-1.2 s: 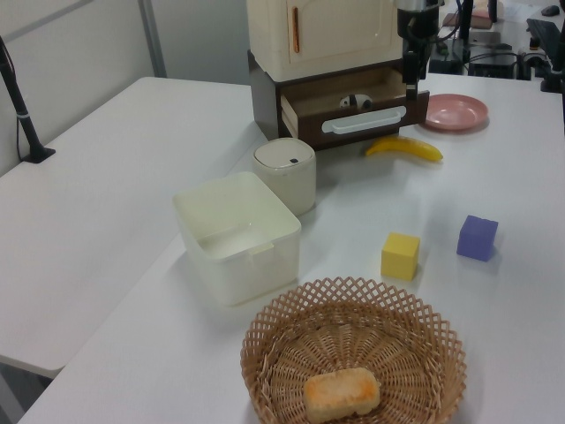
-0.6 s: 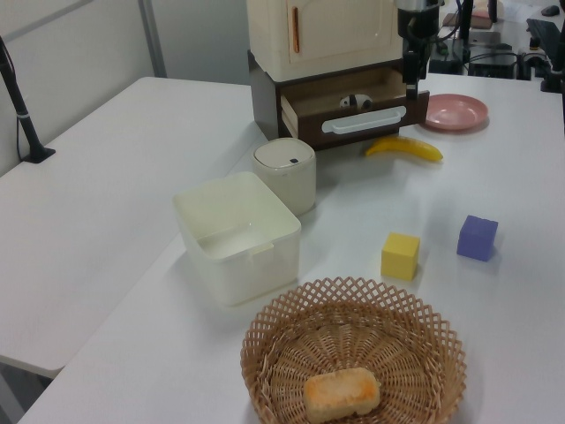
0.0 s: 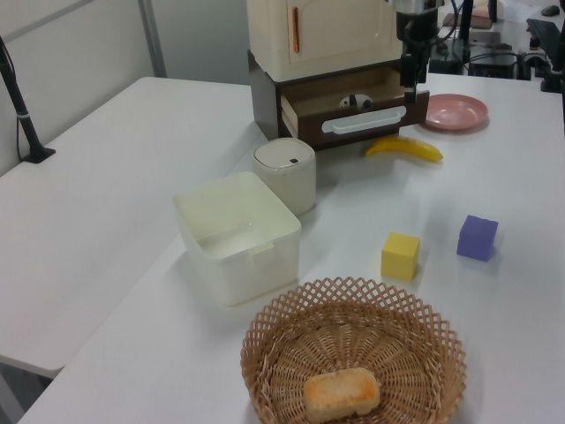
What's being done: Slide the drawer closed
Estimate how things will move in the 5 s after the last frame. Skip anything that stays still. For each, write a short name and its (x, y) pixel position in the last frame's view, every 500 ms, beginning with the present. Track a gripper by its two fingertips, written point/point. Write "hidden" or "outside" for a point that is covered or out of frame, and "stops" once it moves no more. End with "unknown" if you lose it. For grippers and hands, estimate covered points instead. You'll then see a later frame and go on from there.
brown drawer with white handle: (350, 106) (350, 106) (350, 106) (350, 106) (350, 105) (342, 93) (333, 82) stops
gripper: (420, 85)/(411, 103) (417, 101)/(403, 112) (392, 113)/(380, 115) (383, 136)/(371, 138) (362, 143)/(350, 145) (349, 118)/(337, 119) (339, 101)/(328, 101) (336, 80)/(325, 79) (351, 108)/(340, 113) (395, 103)/(387, 115) (410, 79)/(399, 96)

